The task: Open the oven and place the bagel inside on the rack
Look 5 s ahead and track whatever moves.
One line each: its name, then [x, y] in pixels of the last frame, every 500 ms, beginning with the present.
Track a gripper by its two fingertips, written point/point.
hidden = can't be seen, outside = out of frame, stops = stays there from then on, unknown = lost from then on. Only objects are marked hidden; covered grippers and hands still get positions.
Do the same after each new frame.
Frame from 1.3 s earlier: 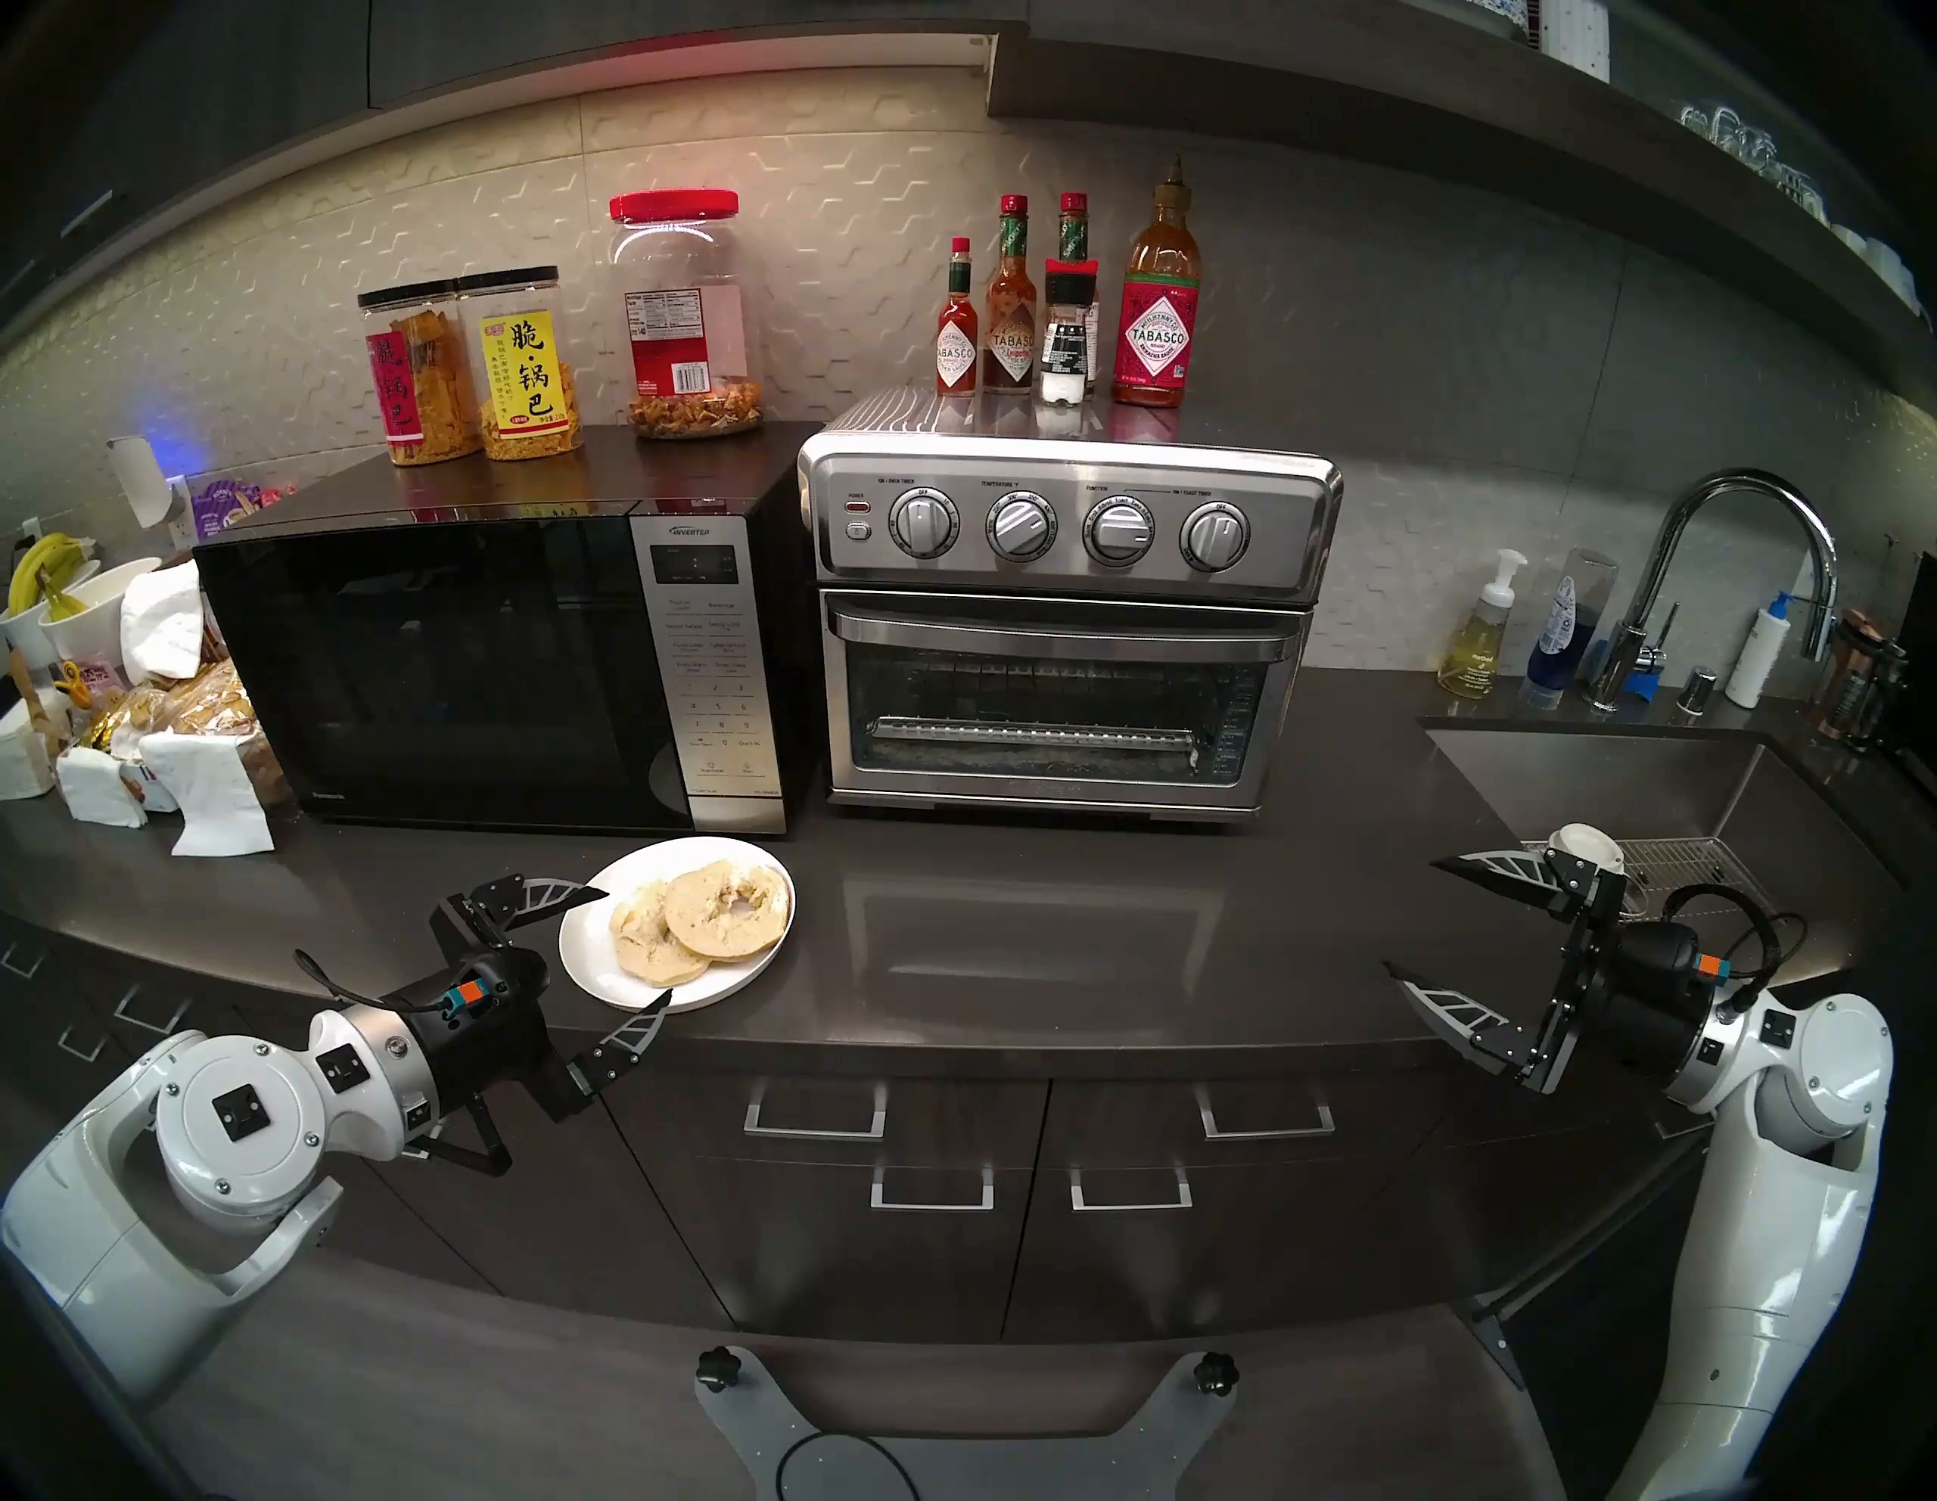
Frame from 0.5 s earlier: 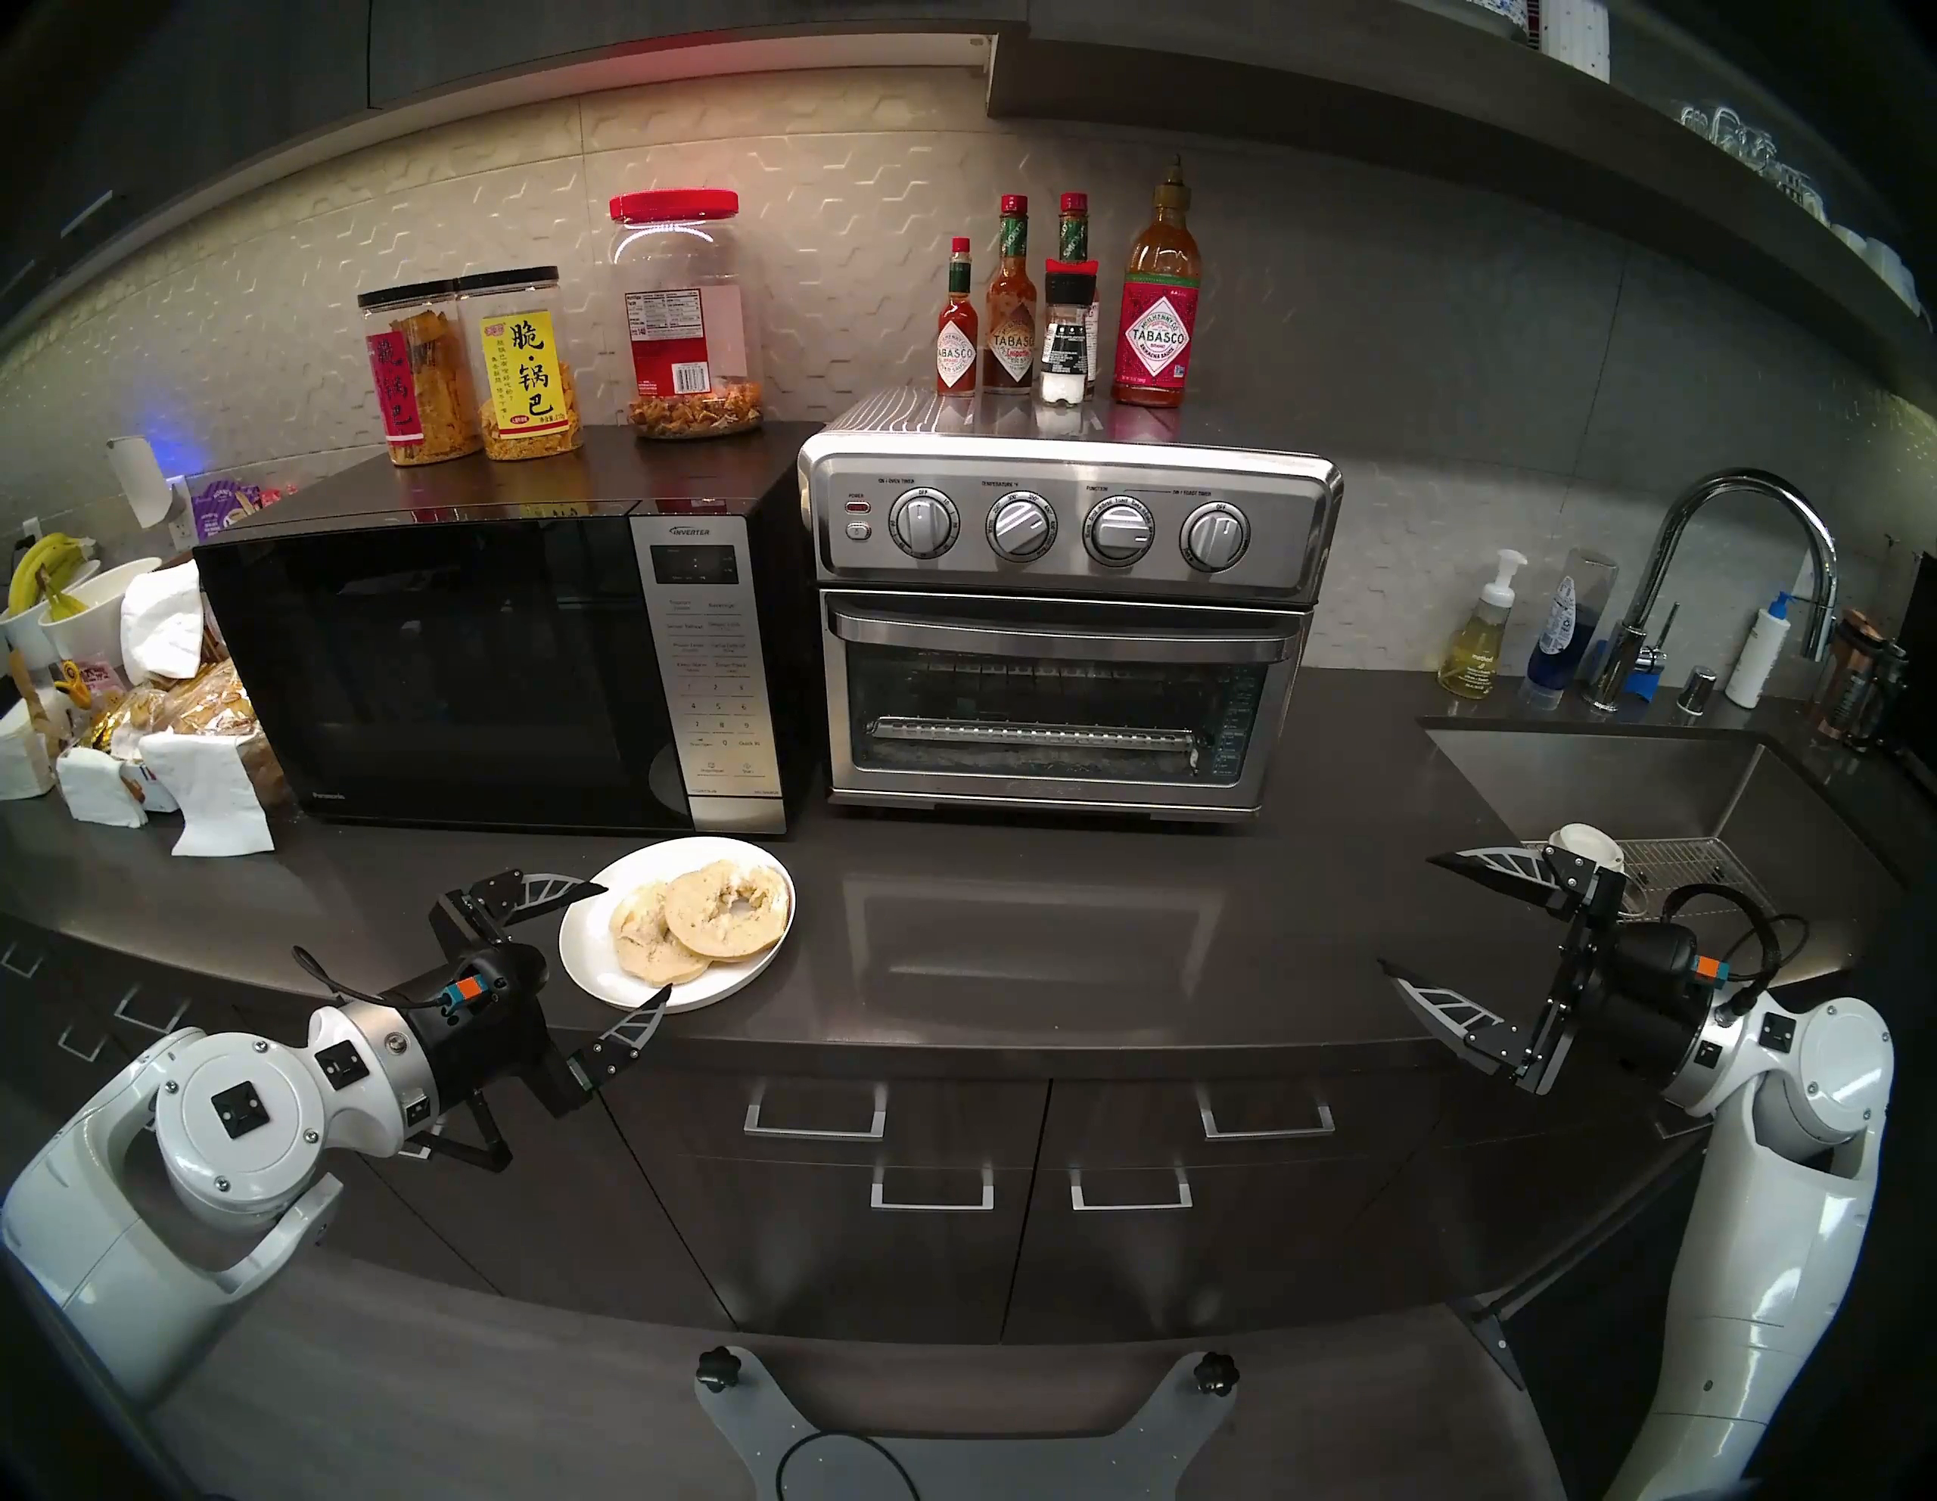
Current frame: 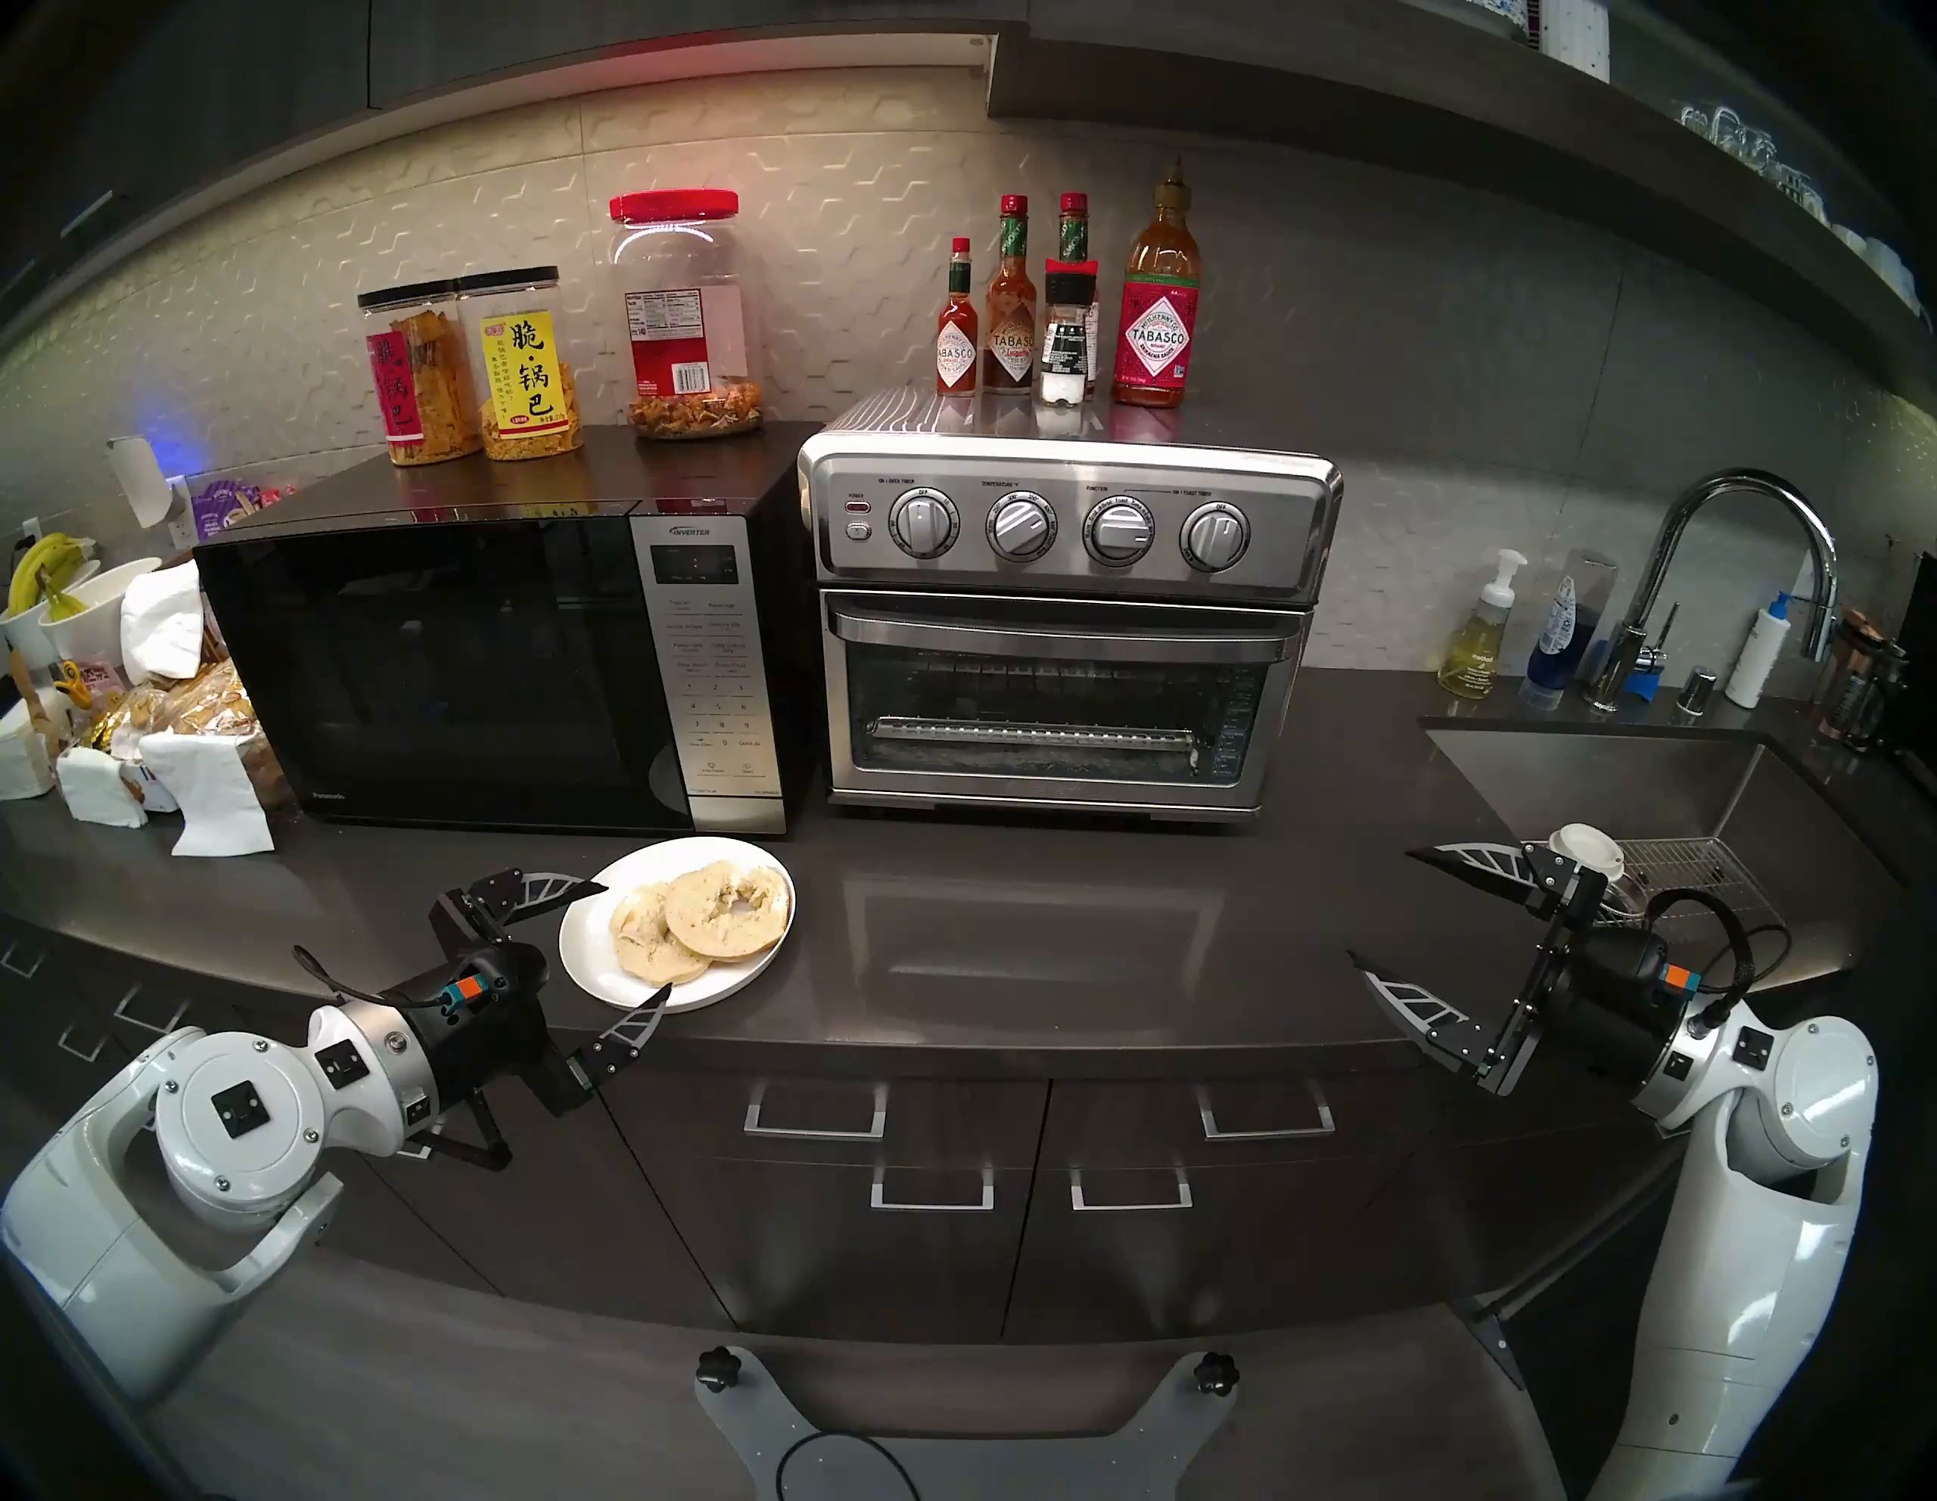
robot's right gripper: [1412, 856]/[1354, 954] [1276, 808]/[1217, 929] [1165, 761]/[1103, 863] [1271, 718]/[1196, 794] [1296, 702]/[1216, 786] [1259, 665]/[1180, 748] [1227, 651]/[1153, 734] [1216, 622]/[1145, 707] [1203, 608]/[1137, 695] [1172, 601]/[1115, 691] [1145, 602]/[1102, 695]

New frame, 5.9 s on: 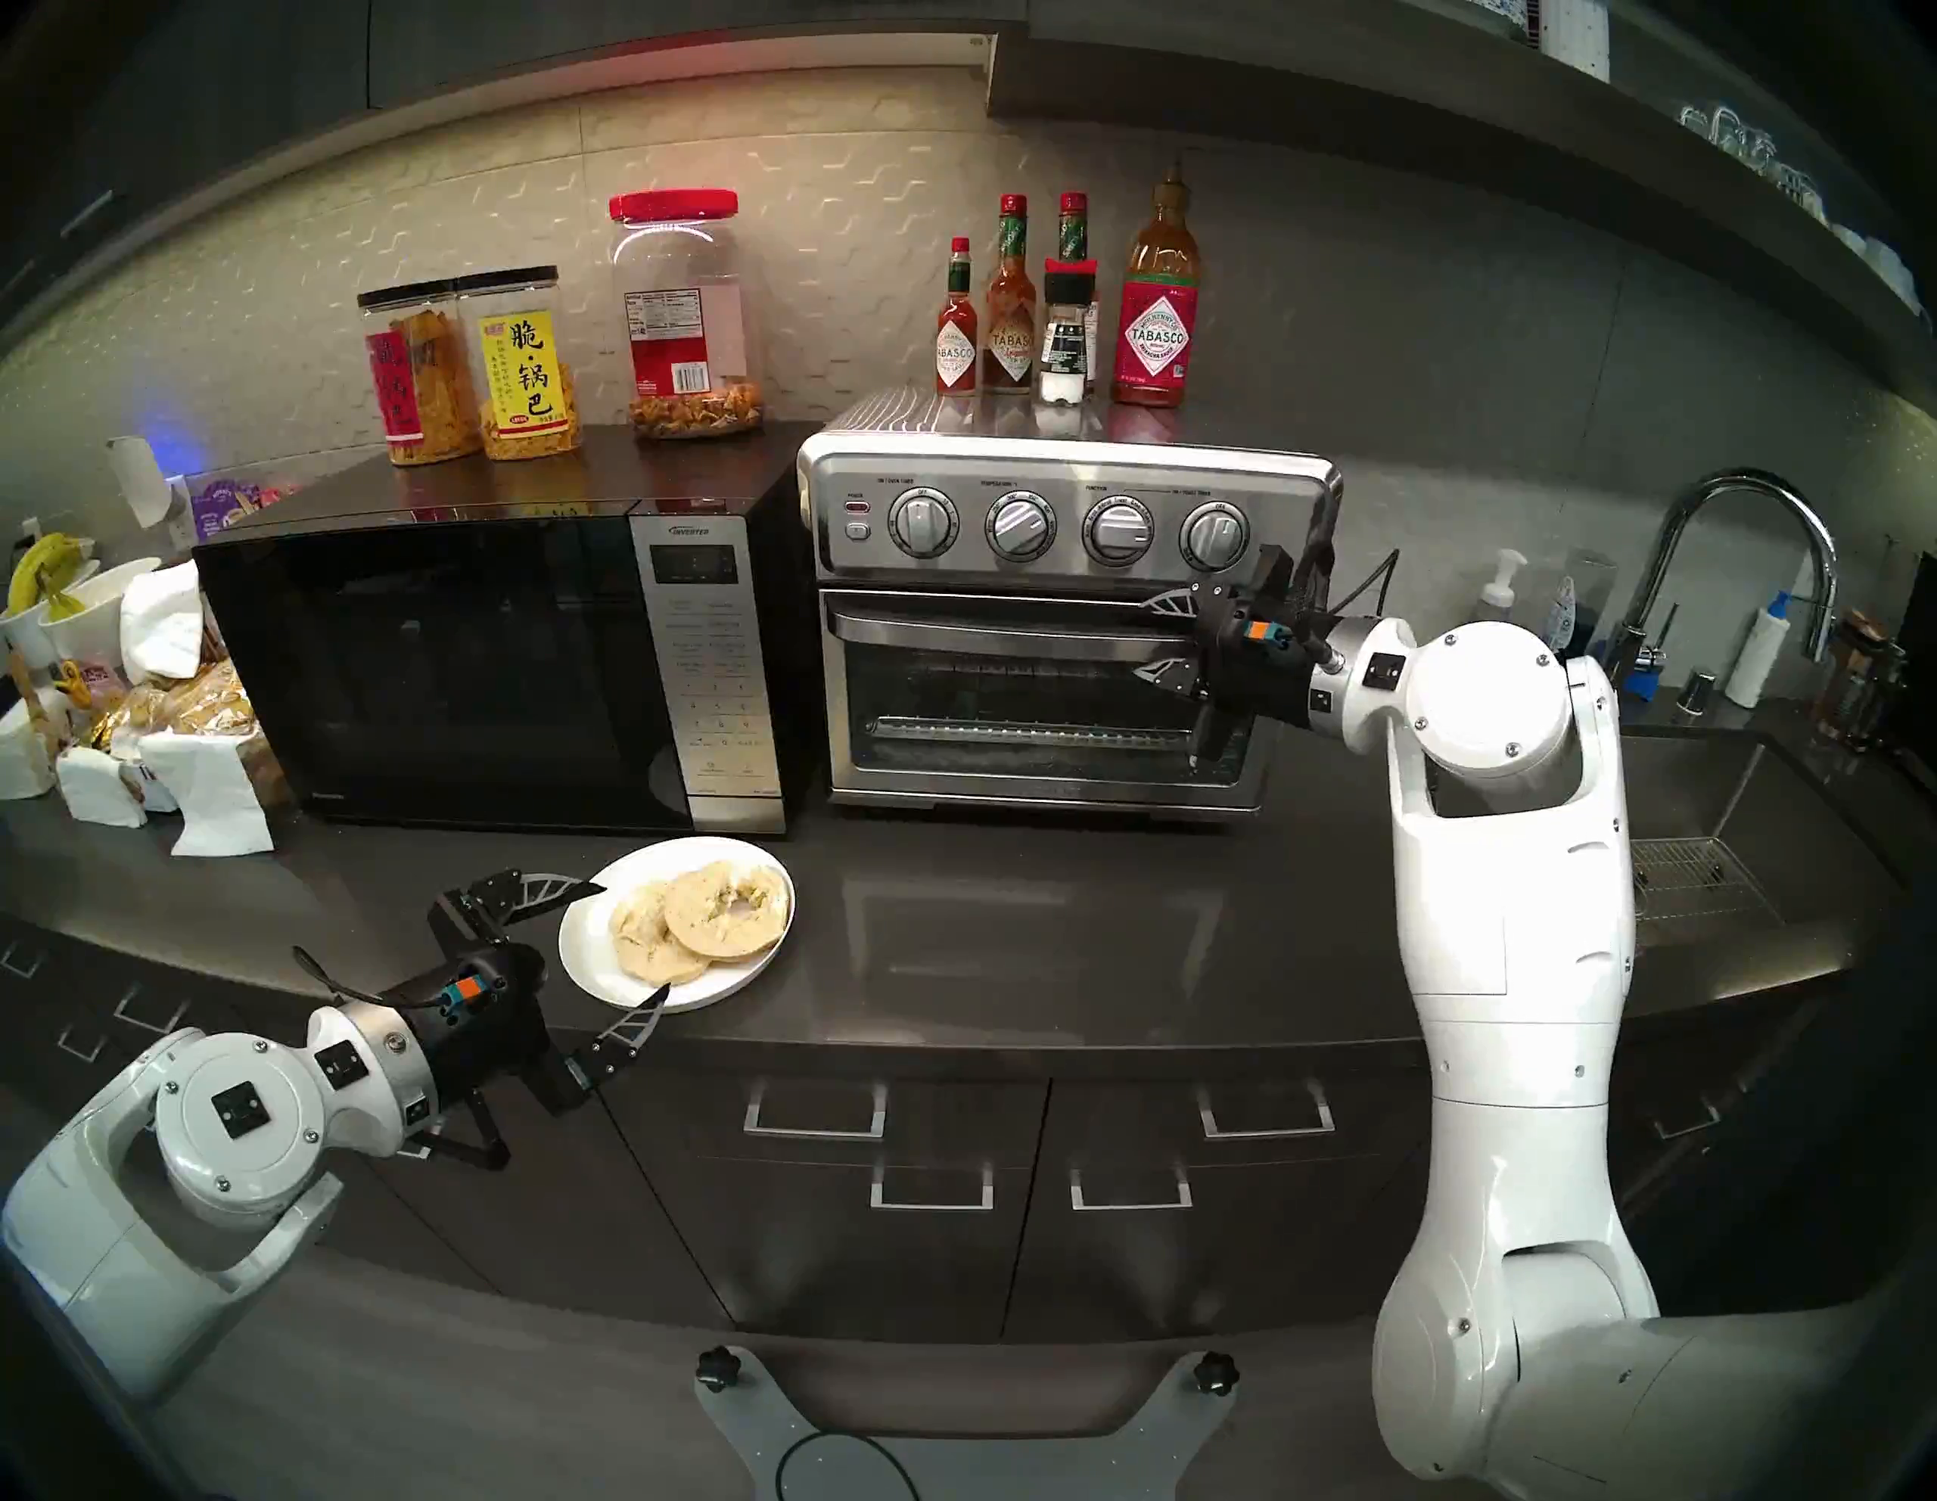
toaster oven door: [1056, 702] [1051, 706] [1048, 717] [1048, 747] [1051, 786] [1053, 824] [1053, 840] [1053, 849] stops
robot's right gripper: [1137, 606]/[1121, 646] [1136, 624]/[1121, 660] [1137, 661]/[1122, 695] [1138, 703]/[1124, 736] [1137, 755]/[1124, 787] [1127, 866]/[1117, 893] [1123, 912]/[1115, 934] [1126, 918]/[1118, 941] [1124, 935]/[1117, 957] stops

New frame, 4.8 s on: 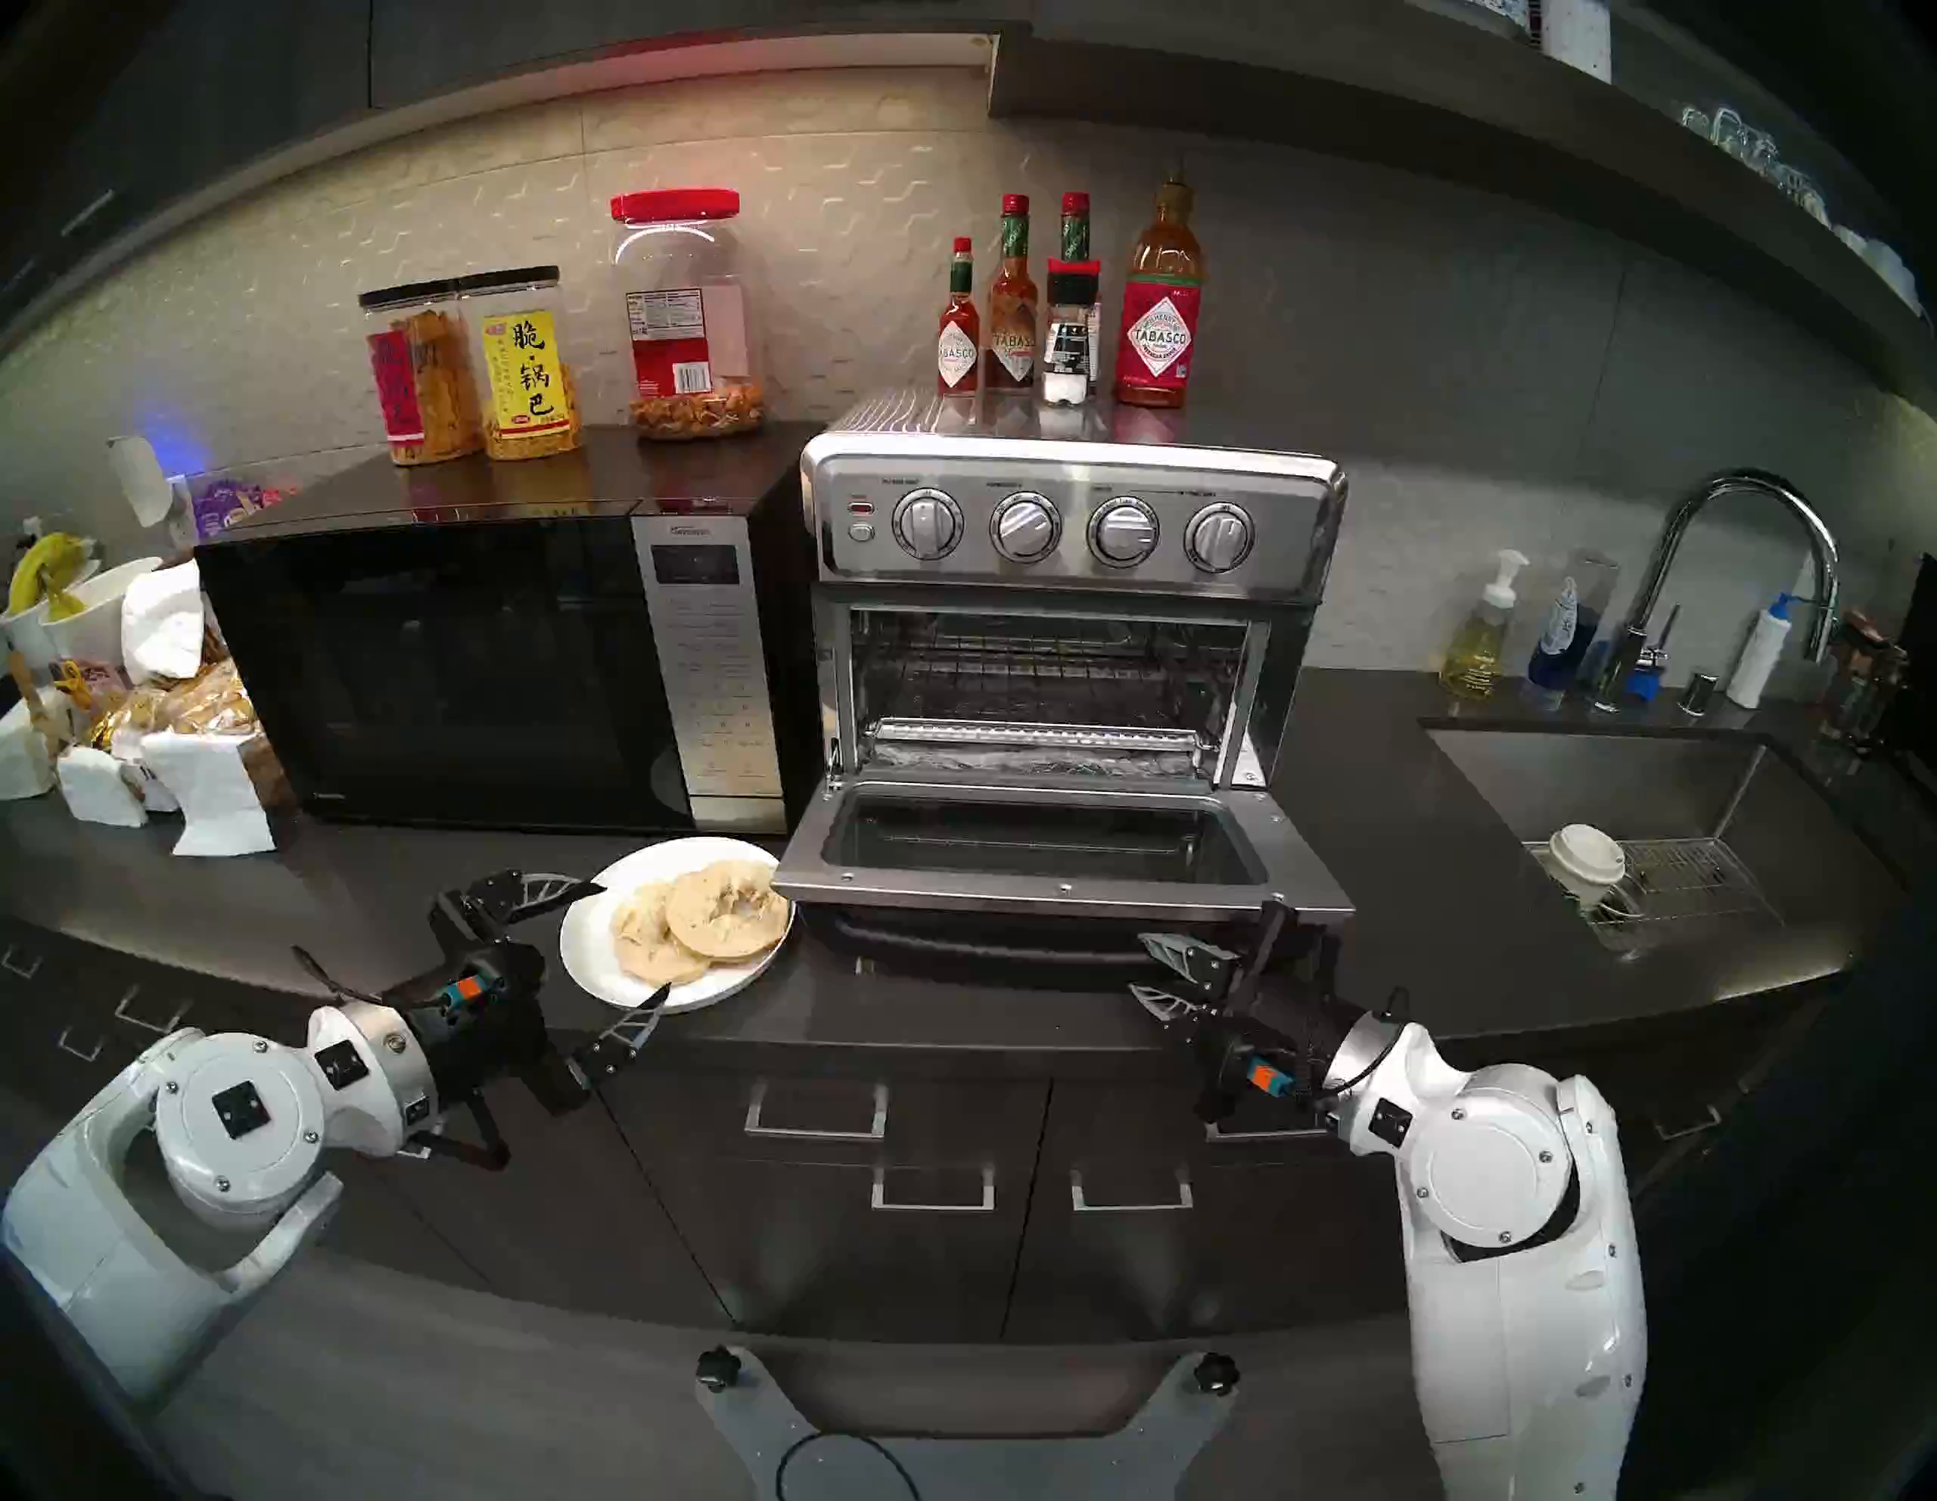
robot's right gripper: [1131, 939]/[1124, 960] [1134, 944]/[1128, 965] [1167, 923]/[1144, 1001] [1218, 957]/[1191, 1046] [1293, 944]/[1244, 1058] [1274, 917]/[1223, 1031] [1293, 871]/[1236, 984] [1351, 829]/[1288, 935] [1375, 823]/[1311, 929] stops

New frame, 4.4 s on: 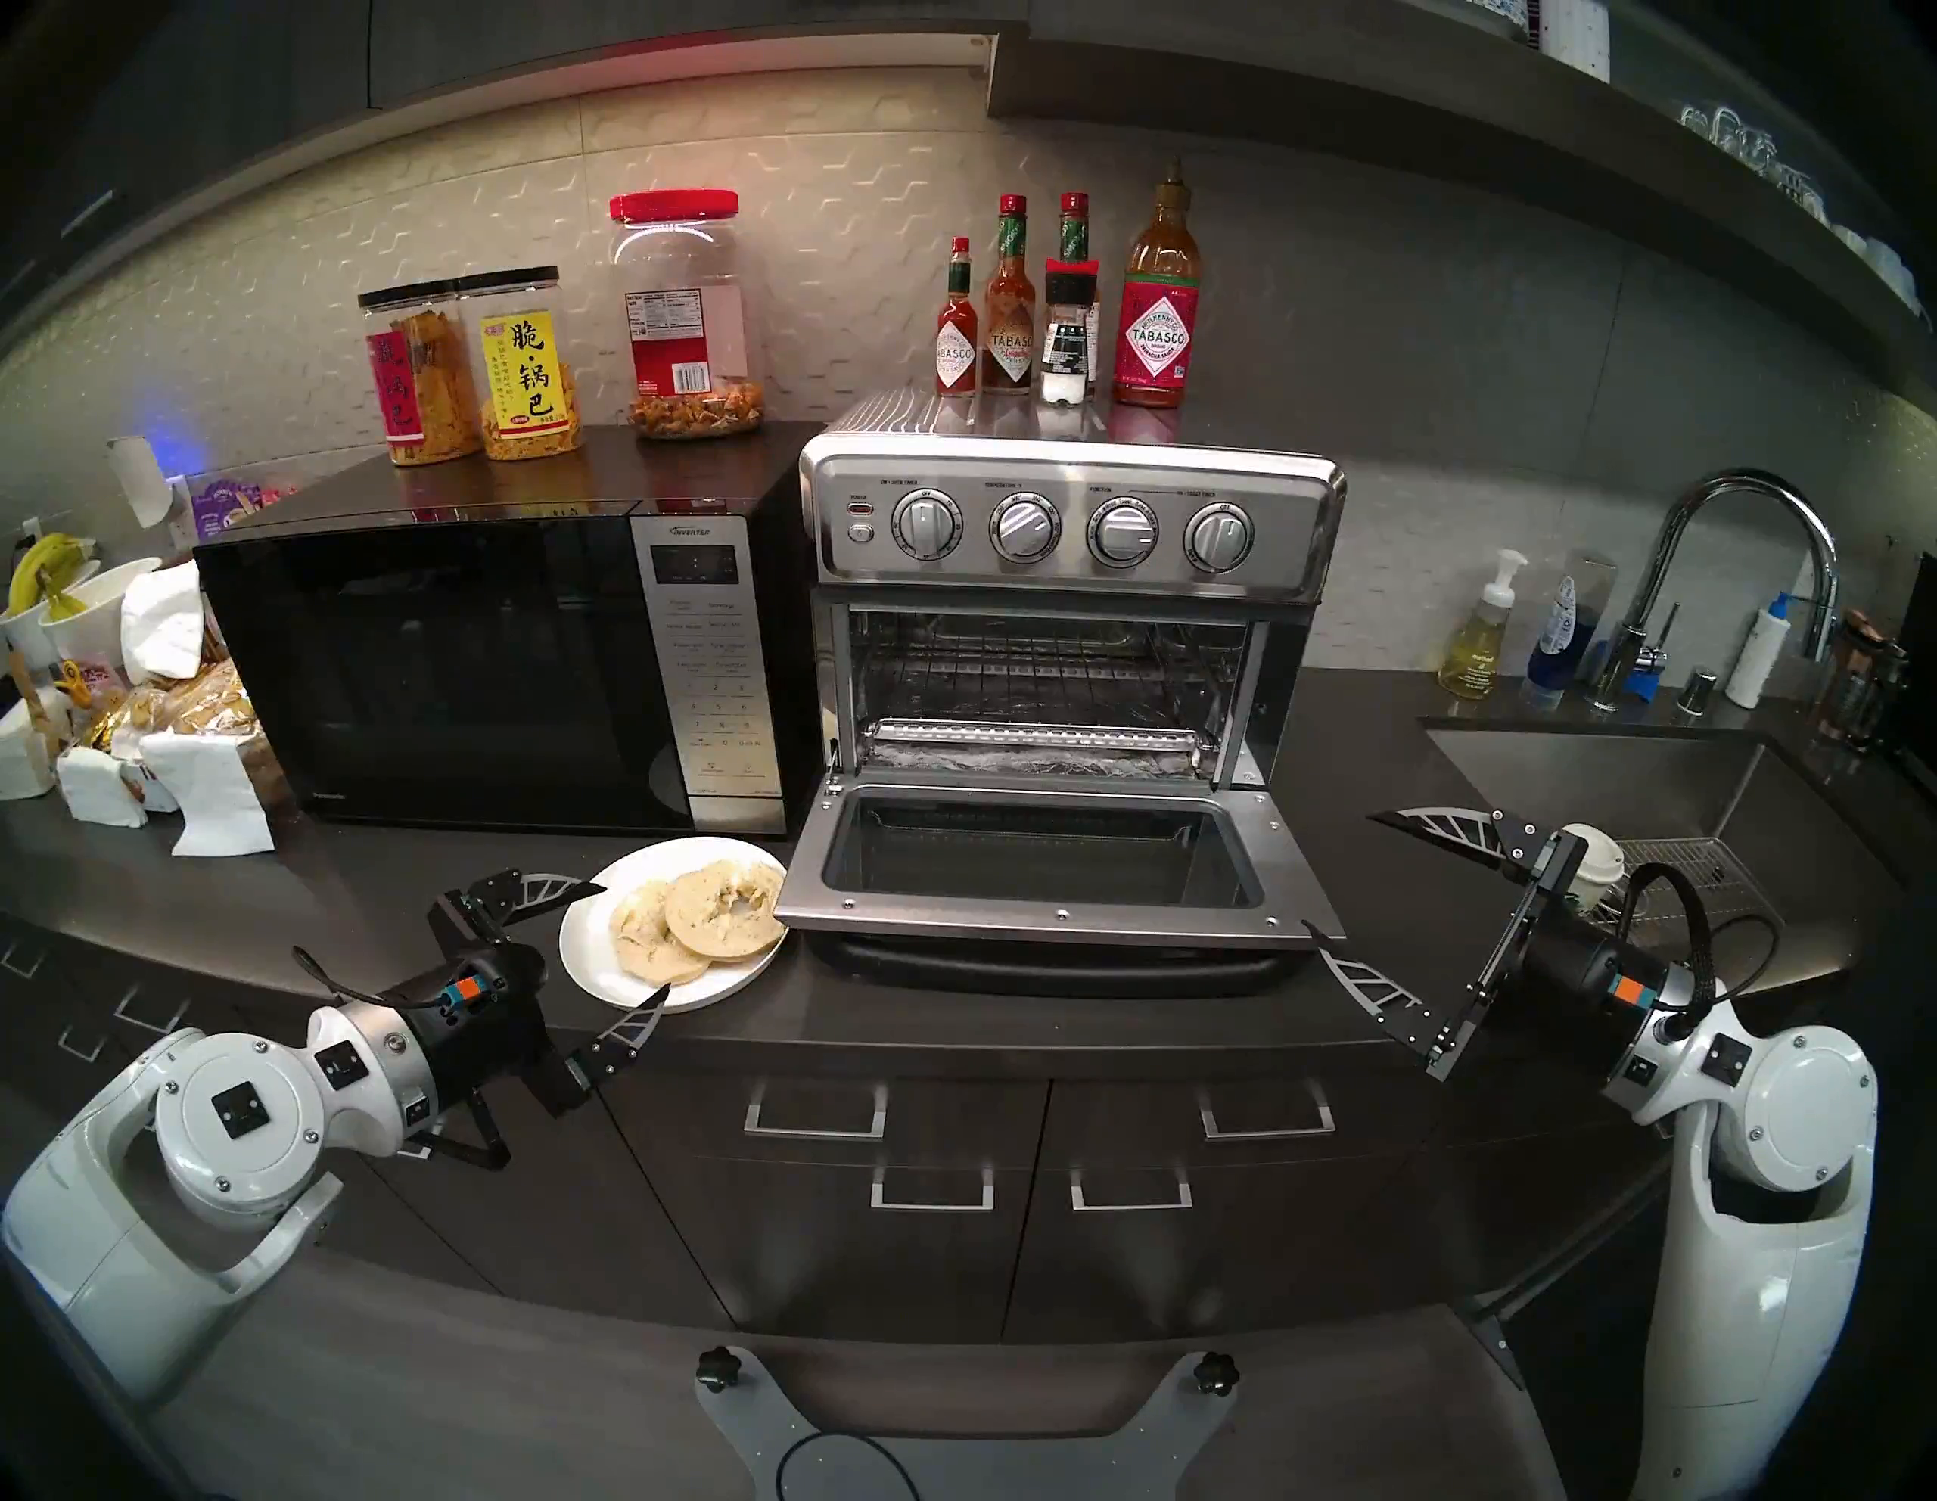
robot's left gripper: [603, 889]/[667, 981] [603, 886]/[664, 980] [604, 883]/[669, 975] [602, 891]/[660, 986] [601, 887]/[659, 983] [608, 886]/[674, 975] [607, 873]/[677, 961] [612, 874]/[682, 964] [609, 872]/[679, 961] [626, 864]/[692, 956] [617, 825]/[676, 928]

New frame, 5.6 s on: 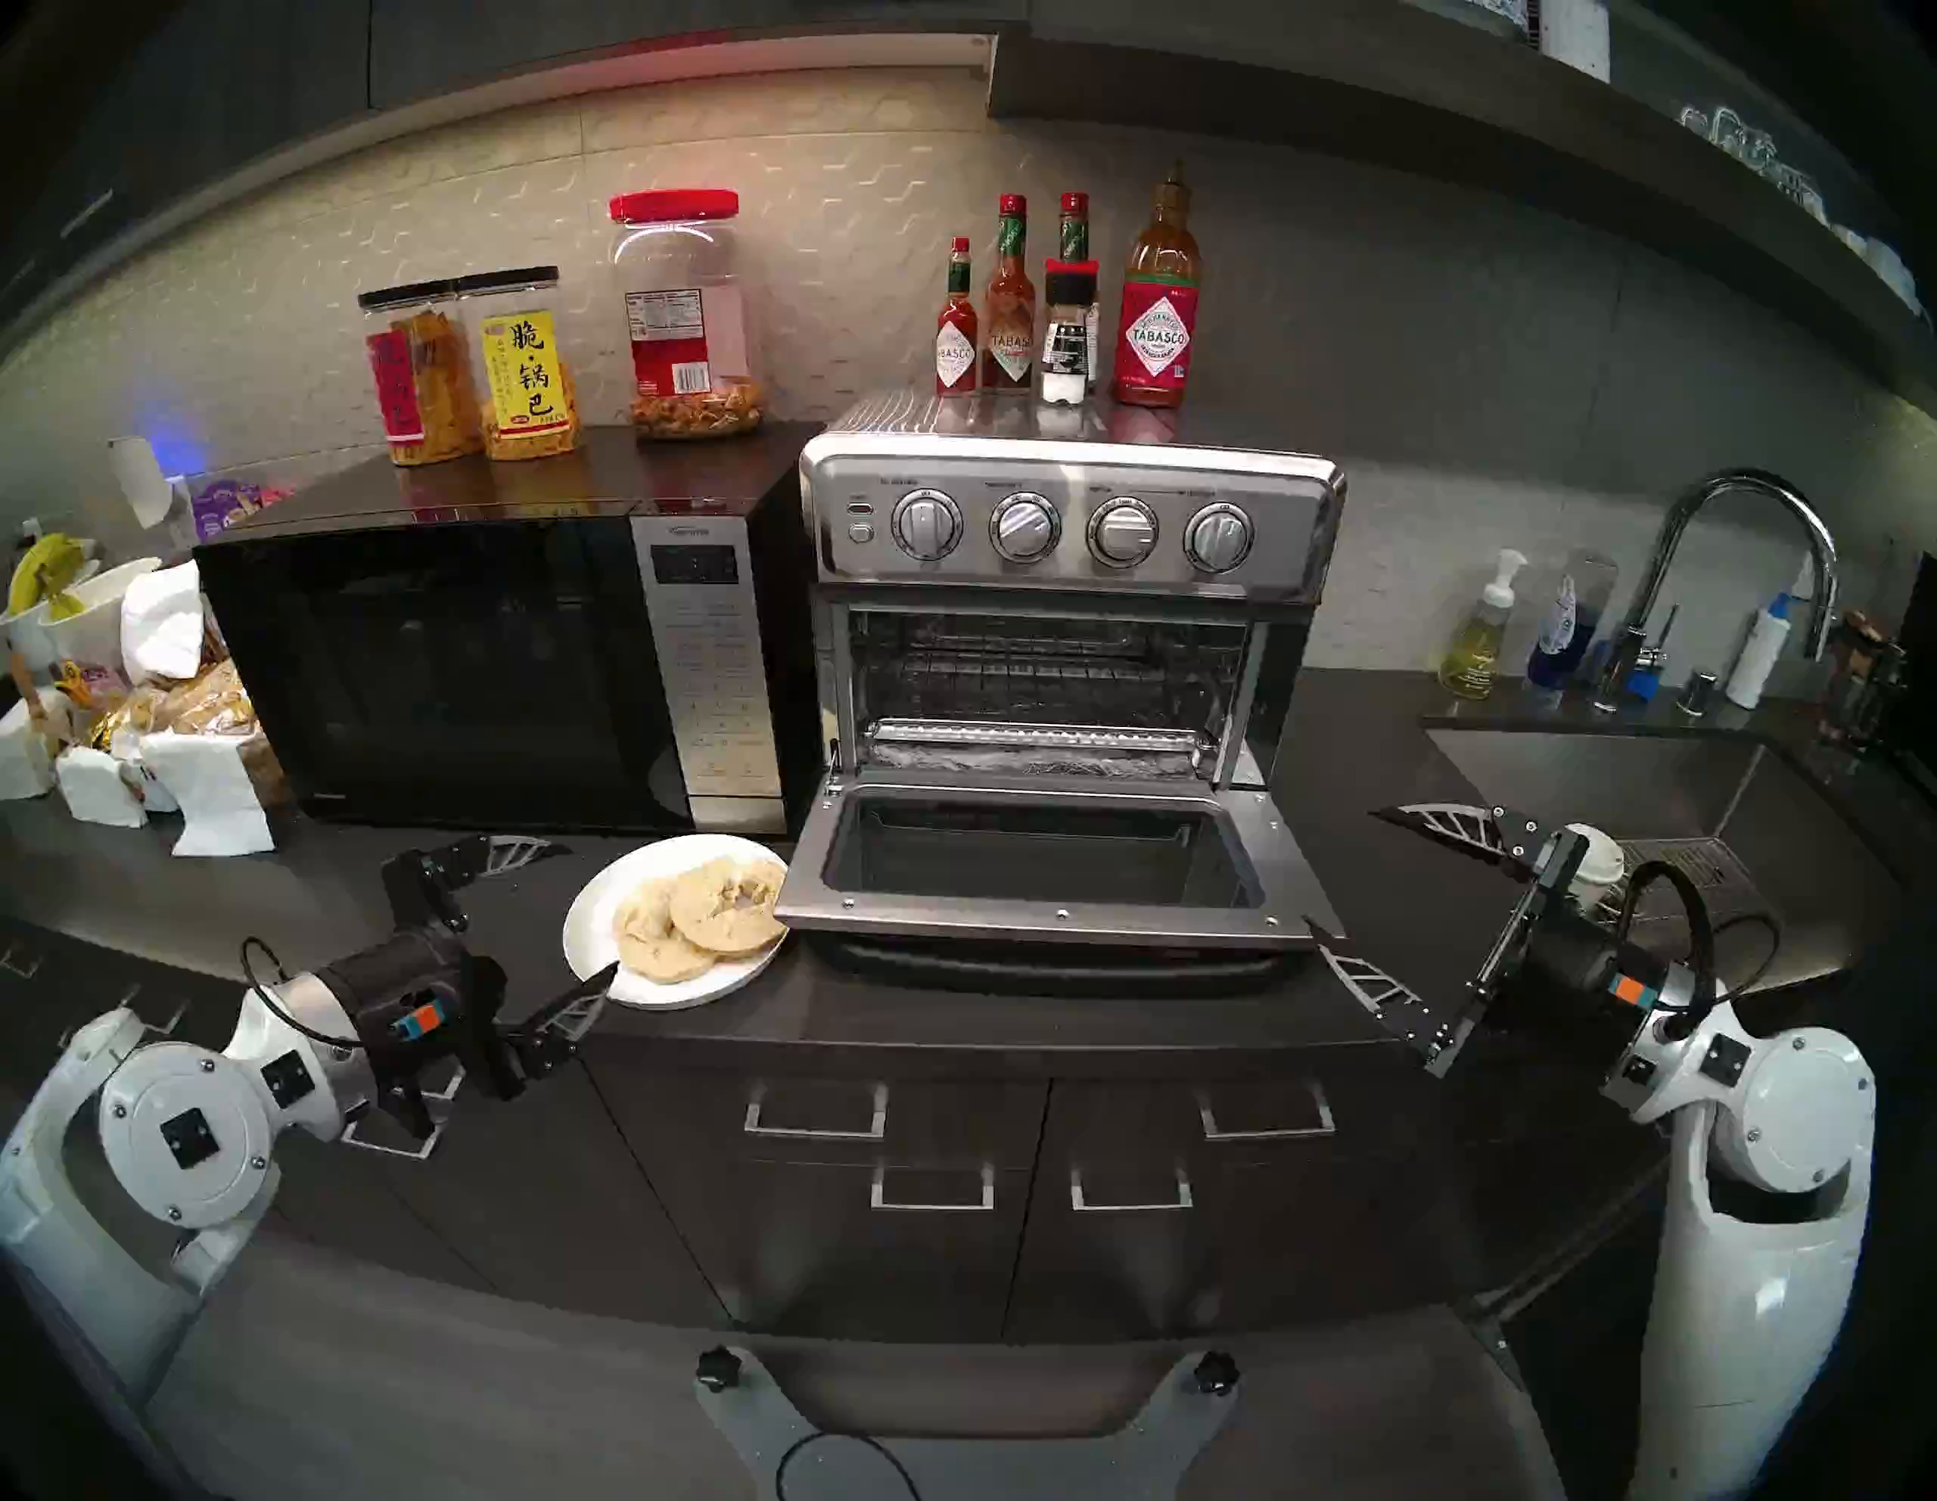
bagel half: [729, 905] [729, 905] [729, 905] [729, 905] [729, 905] [734, 904] [738, 902] [736, 902] [735, 905] [708, 878] [675, 817]
robot's left gripper: [569, 851]/[616, 959] [574, 845]/[610, 953] [593, 839]/[625, 943] [623, 811]/[651, 915] [651, 816]/[672, 918] [680, 827]/[697, 929] [698, 830]/[711, 930] [711, 863]/[720, 942] [715, 904]/[717, 919] [683, 883]/[685, 895] [646, 827]/[649, 838]

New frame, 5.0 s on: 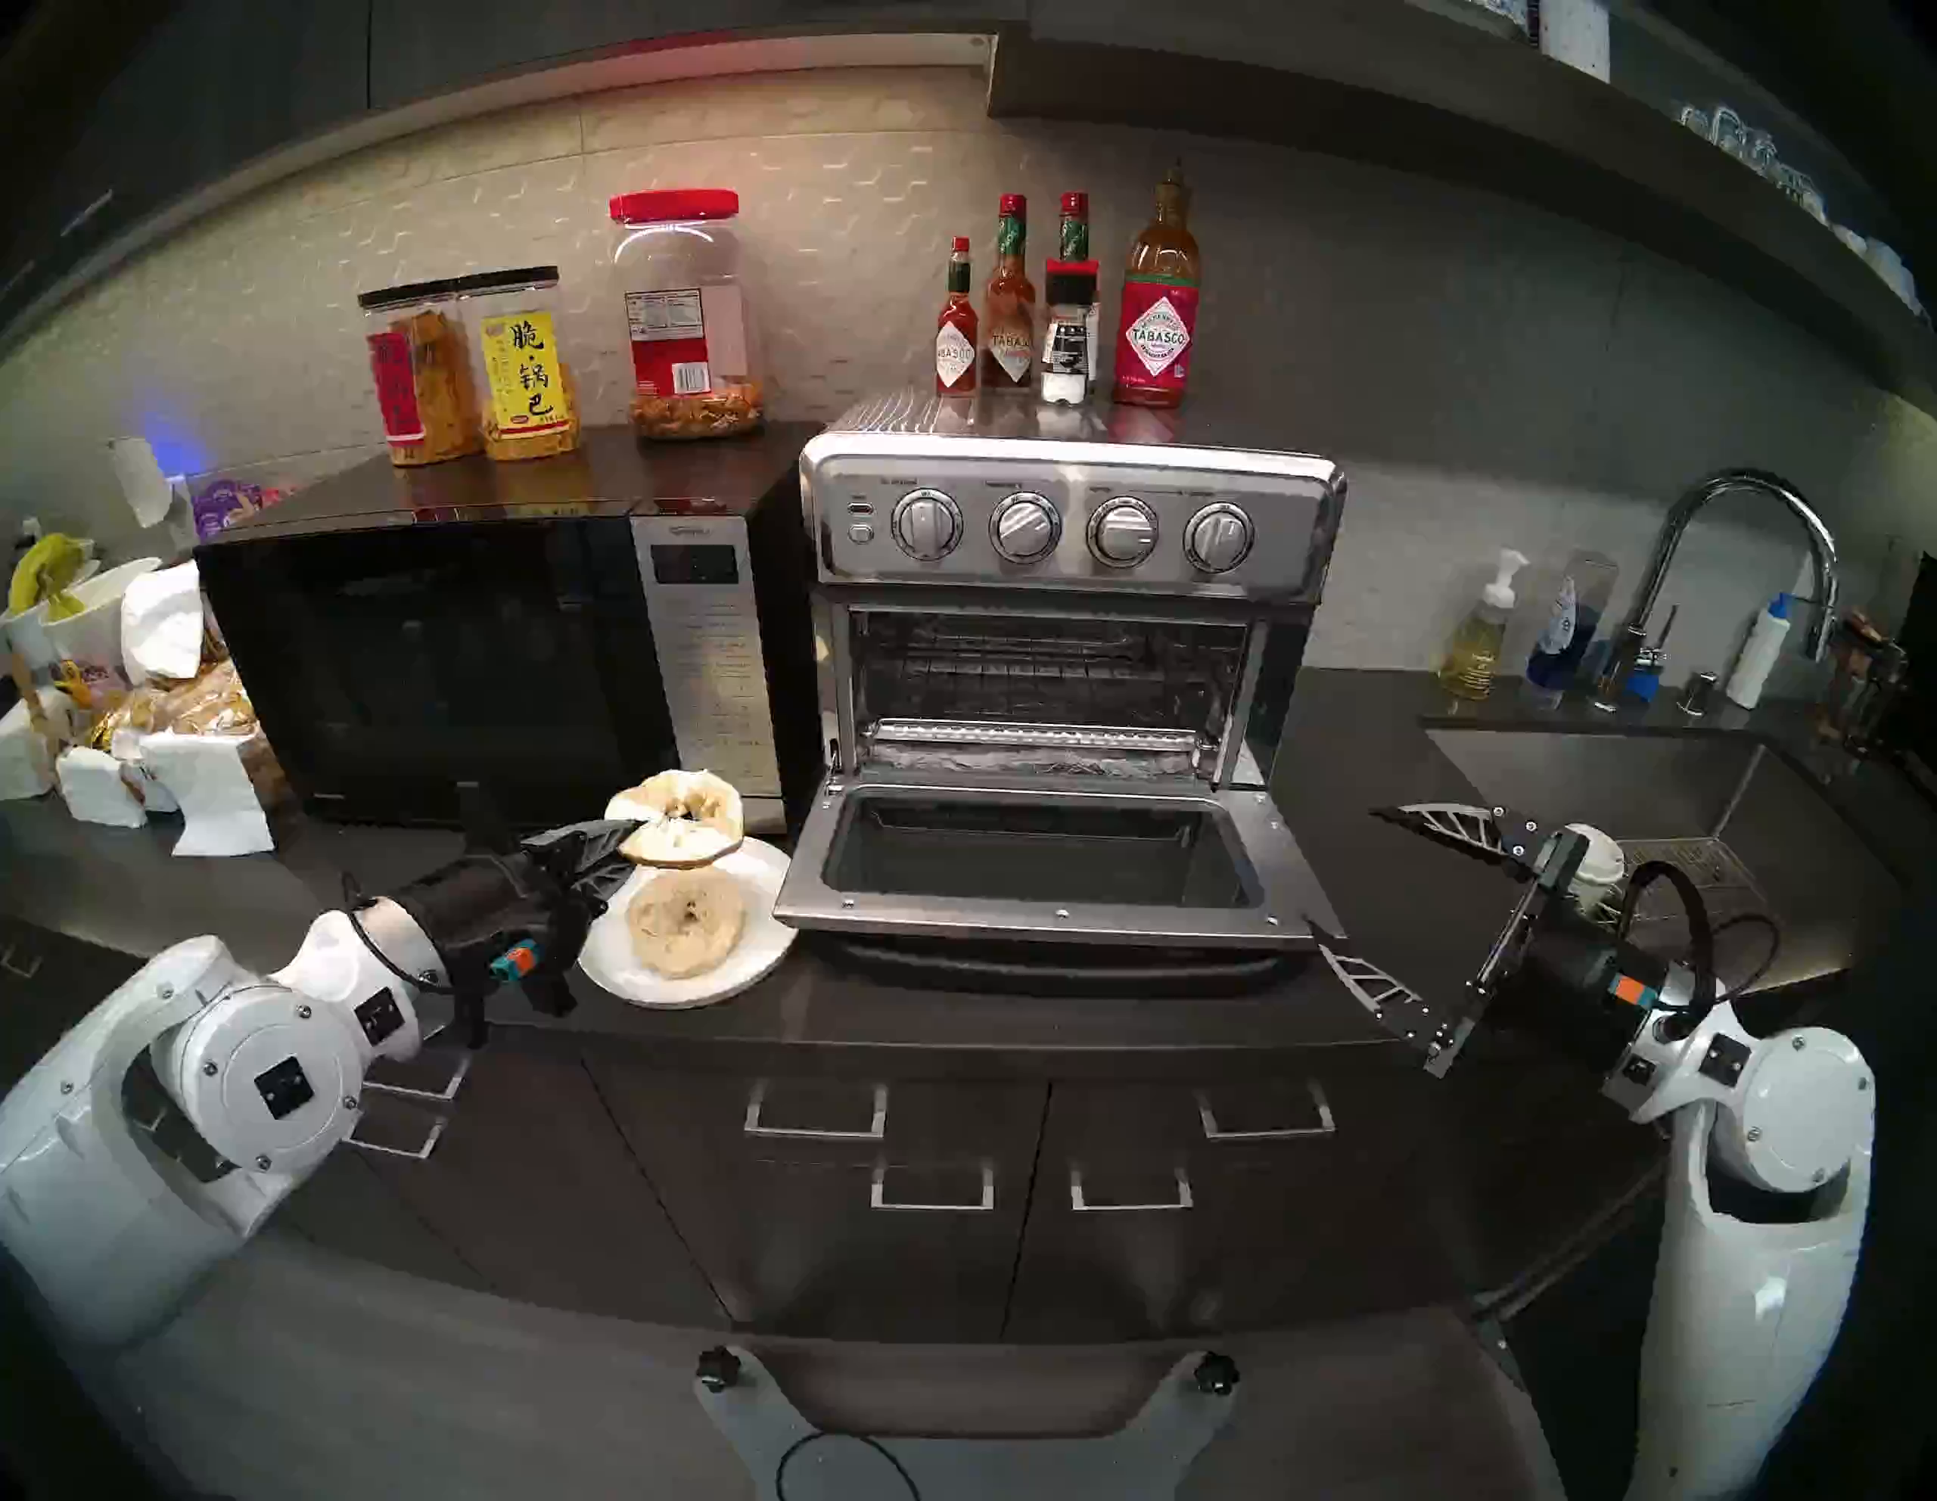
bagel half: [675, 817] [702, 823] [735, 802] [775, 790] [799, 779] [823, 767] [866, 746] [909, 721] [924, 711] stops
robot's left gripper: [646, 827]/[649, 838] [666, 831]/[670, 843] [703, 812]/[707, 824] [740, 796]/[744, 808] [782, 798]/[785, 809] [801, 783]/[804, 794] [838, 753]/[841, 763] [875, 712]/[879, 722] [910, 719]/[914, 729] stops

